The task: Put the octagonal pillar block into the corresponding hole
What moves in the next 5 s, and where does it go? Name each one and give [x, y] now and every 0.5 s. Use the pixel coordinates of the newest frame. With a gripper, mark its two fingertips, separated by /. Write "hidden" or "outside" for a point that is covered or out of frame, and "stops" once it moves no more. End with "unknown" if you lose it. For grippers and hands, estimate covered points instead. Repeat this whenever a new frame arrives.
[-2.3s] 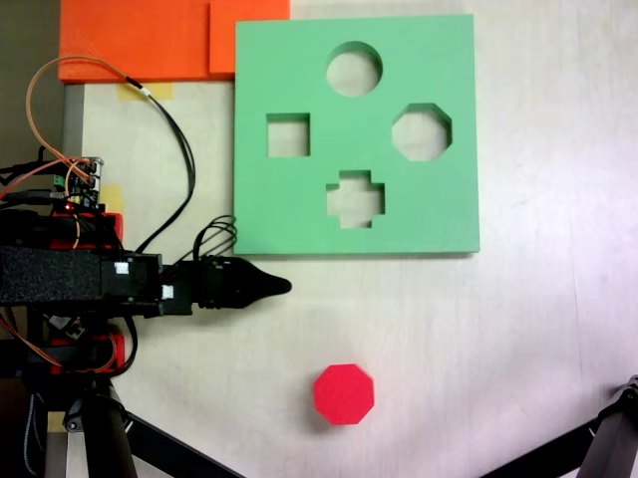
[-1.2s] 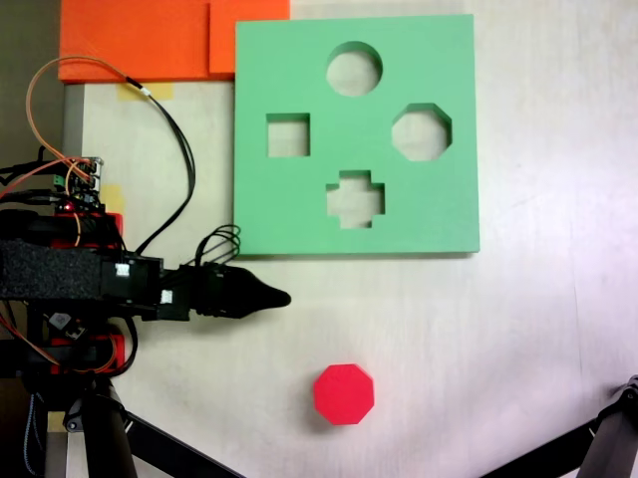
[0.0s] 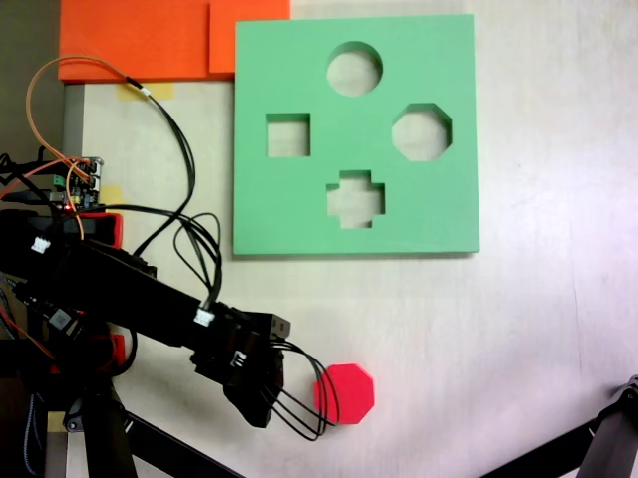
red octagonal block: [344, 394] [344, 394] [344, 394] [344, 393] [344, 391] [345, 389] [346, 383] [347, 375] [355, 325] [367, 247] [379, 169]
gripper: [294, 402]/[243, 329] [352, 411]/[287, 332] [372, 416]/[309, 339] [374, 415]/[314, 341] [352, 399]/[307, 342] [348, 402]/[304, 344] [347, 402]/[302, 344] [349, 398]/[305, 340] [367, 314]/[308, 267] [413, 182]/[347, 155] [411, 172]/[345, 148]

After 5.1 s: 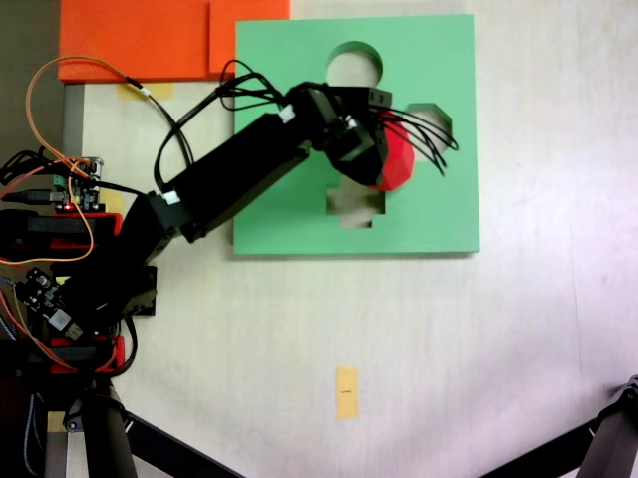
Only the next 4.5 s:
red octagonal block: [382, 153] [399, 136] [416, 119] [418, 122] [421, 123] stops
gripper: [414, 172]/[349, 147] [444, 158]/[380, 135] [448, 133]/[383, 115] [449, 136]/[385, 118] [450, 140]/[387, 122] [464, 138]/[401, 123] [470, 132]/[371, 110] [390, 200]/[299, 187] [313, 316]/[255, 291] [280, 312]/[229, 298]

